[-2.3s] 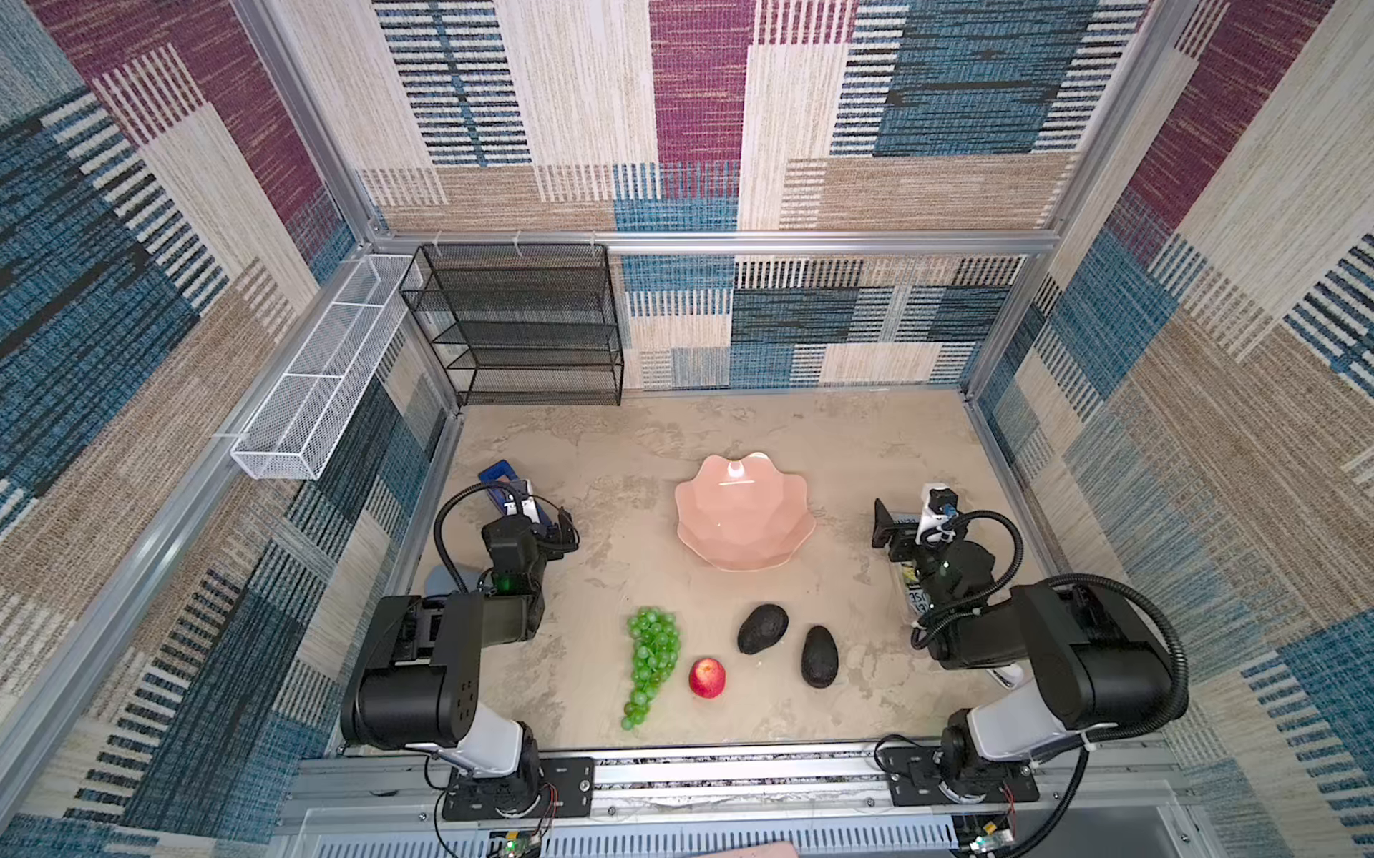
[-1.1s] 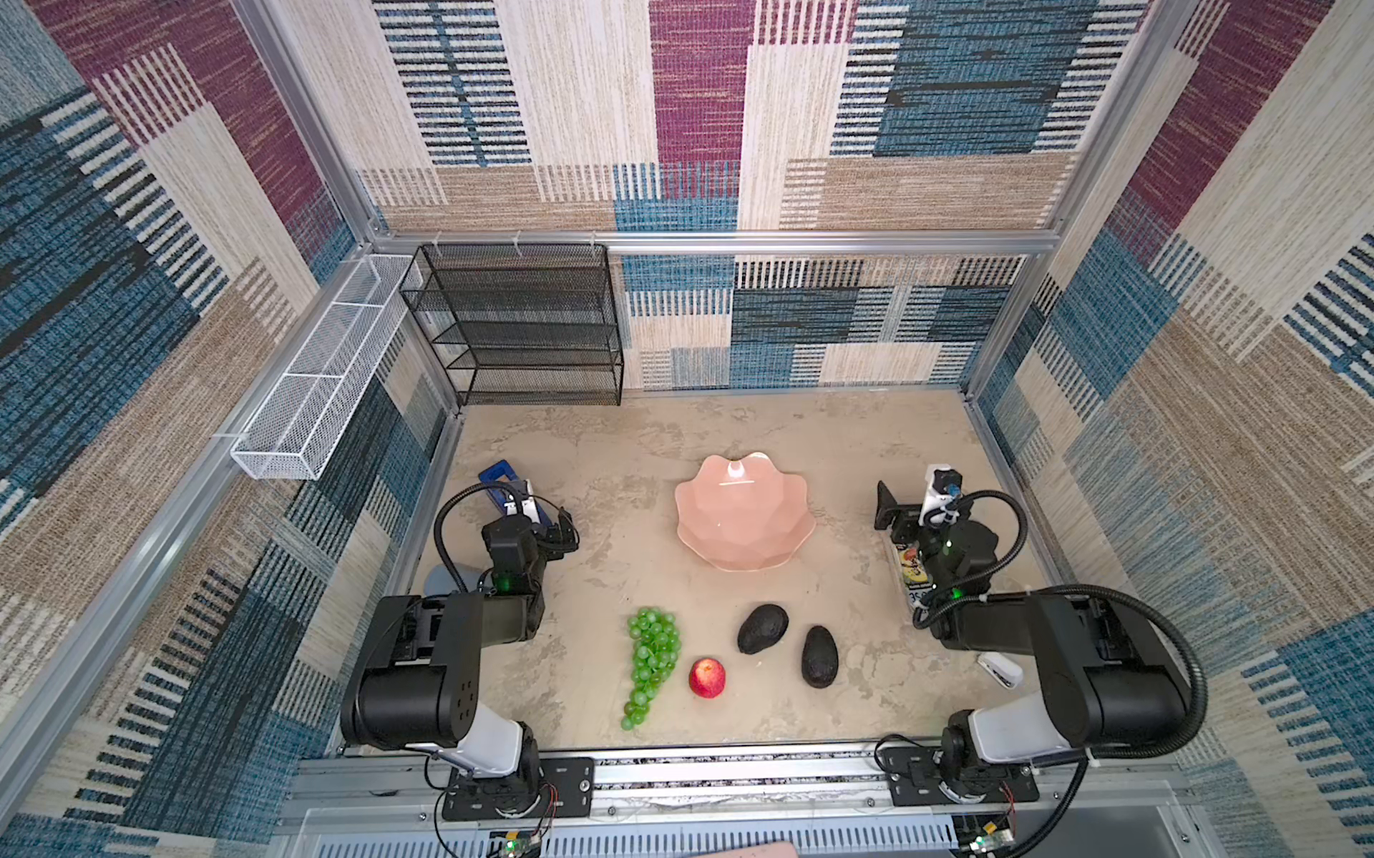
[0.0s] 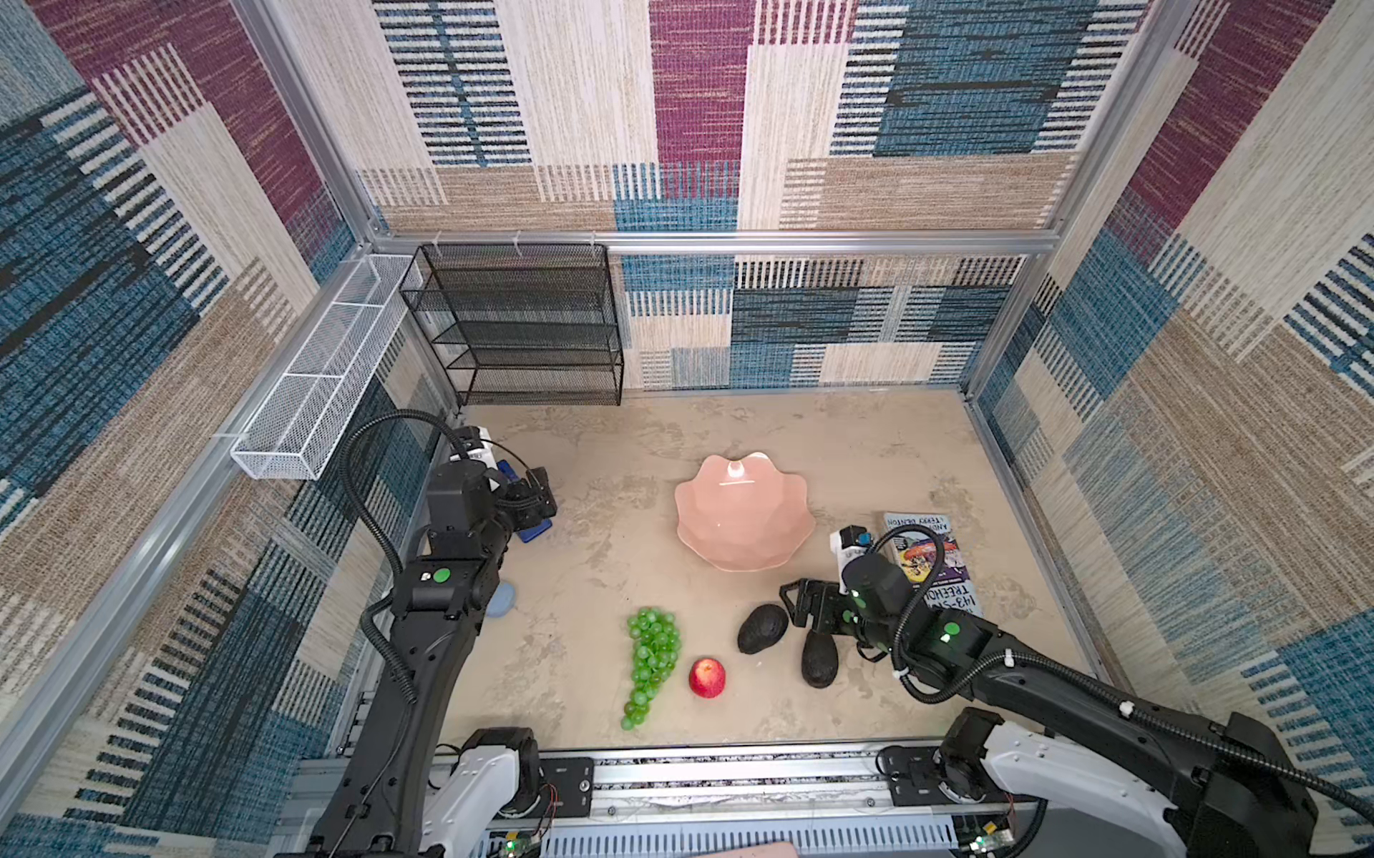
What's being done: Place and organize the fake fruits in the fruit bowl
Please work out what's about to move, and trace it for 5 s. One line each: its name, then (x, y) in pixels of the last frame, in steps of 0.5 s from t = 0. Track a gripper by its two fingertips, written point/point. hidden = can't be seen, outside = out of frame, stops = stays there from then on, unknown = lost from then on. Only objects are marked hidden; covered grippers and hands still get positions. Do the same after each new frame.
dark avocado: (820, 656) (810, 670) (824, 595) (777, 520) (742, 511) (741, 515) (741, 515) (741, 515) (741, 515) hidden hidden
dark avocado: (762, 628) (762, 628) (762, 628) (762, 628) (762, 628) (762, 628) (762, 628) (762, 628) (771, 600) (771, 521) (771, 511)
left gripper: (507, 472)/(541, 470) (509, 477)/(541, 475) (507, 480)/(539, 478) (504, 480)/(537, 477) (502, 482)/(537, 478) (517, 483)/(558, 474) (711, 560)/(743, 583) (751, 611)/(784, 633) (759, 583)/(791, 604) (758, 504)/(788, 526) (758, 496)/(788, 517)
right gripper: (781, 592)/(822, 586) (789, 653)/(827, 656) (811, 593)/(842, 585) (764, 520)/(793, 513) (730, 511)/(757, 504) (726, 472)/(762, 470) (809, 485)/(848, 491) (852, 498)/(897, 511) stops

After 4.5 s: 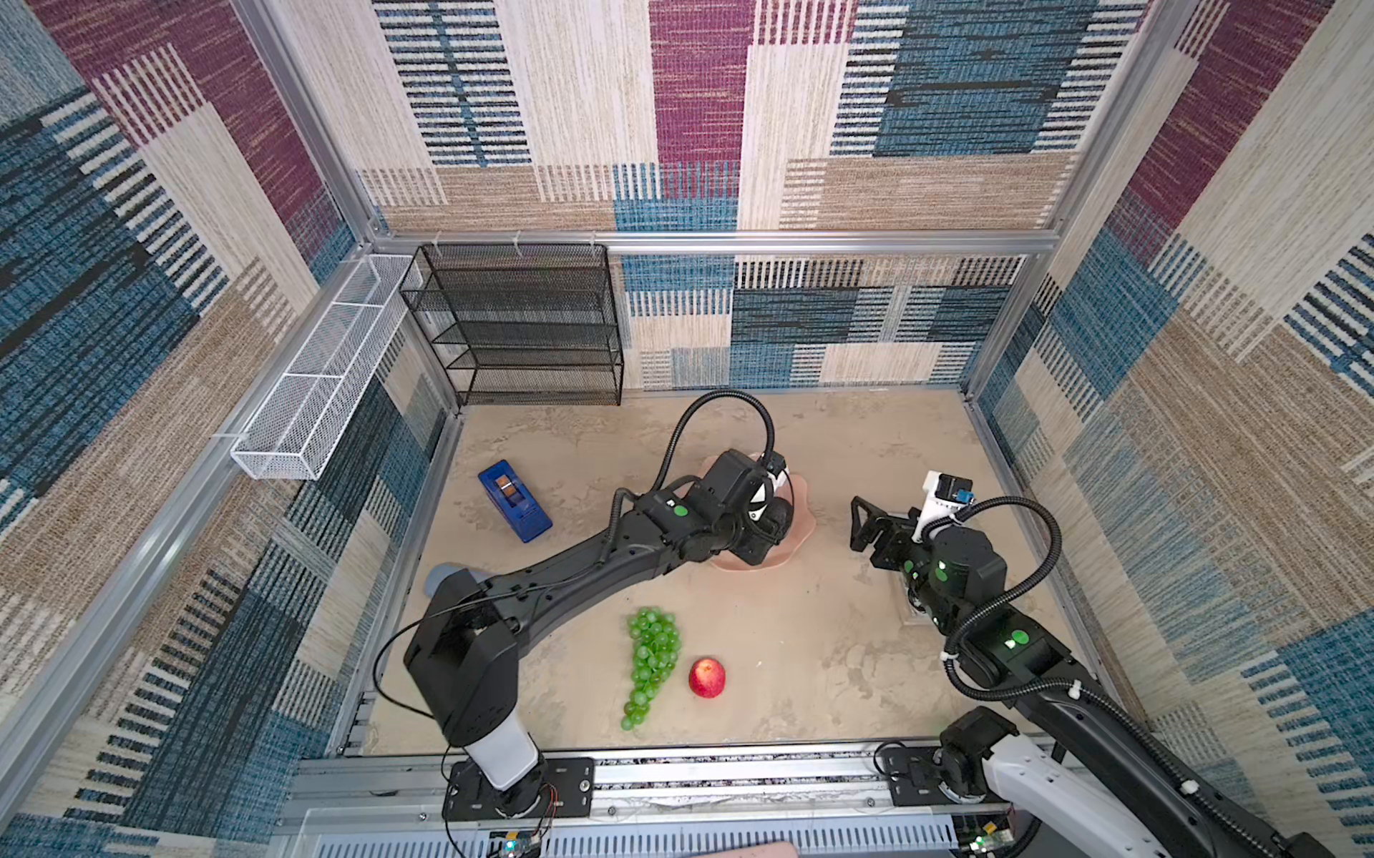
red apple: (706, 678) (706, 678) (706, 678) (706, 678) hidden hidden (739, 590) hidden hidden (726, 541) (726, 541)
left gripper: (758, 504)/(788, 526) (758, 495)/(788, 517) (760, 504)/(790, 526) (722, 484)/(749, 515) (619, 489)/(646, 500) (558, 495)/(586, 491) (556, 493)/(584, 489) (565, 513)/(592, 509) (588, 543)/(615, 549) (632, 587)/(657, 608) (650, 620)/(678, 644)
right gripper: (854, 500)/(900, 513) (850, 504)/(895, 515) (844, 504)/(889, 517) (775, 555)/(812, 557) (706, 630)/(739, 637) (690, 674)/(718, 684) (724, 596)/(754, 590) (716, 550)/(744, 552) (712, 536)/(741, 541) (732, 518)/(760, 527) (764, 500)/(795, 511)

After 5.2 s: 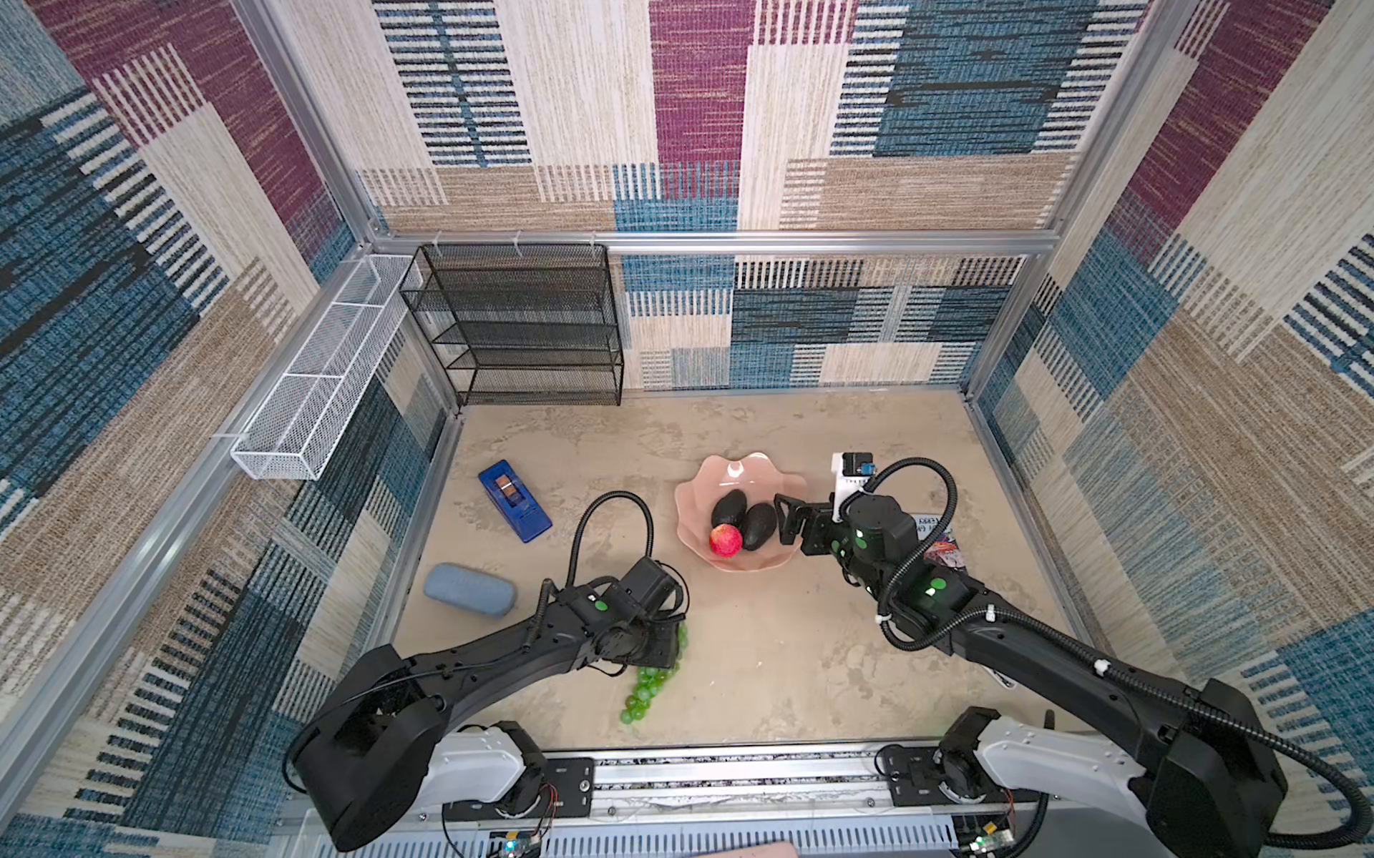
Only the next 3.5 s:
green grape bunch: (653, 661) (685, 602) (713, 532) (750, 497) (757, 524) stops
left gripper: (648, 631)/(678, 652) (670, 579)/(697, 596) (702, 508)/(722, 529) (737, 477)/(761, 490) (746, 493)/(775, 508) (614, 478)/(664, 474) (524, 519)/(586, 513) (502, 536)/(567, 532)
right gripper: (777, 498)/(811, 508) (785, 495)/(819, 506) (804, 491)/(841, 502) (823, 495)/(862, 506) (830, 492)/(870, 504) (867, 481)/(912, 493) (891, 495)/(938, 505) (889, 502)/(940, 508)

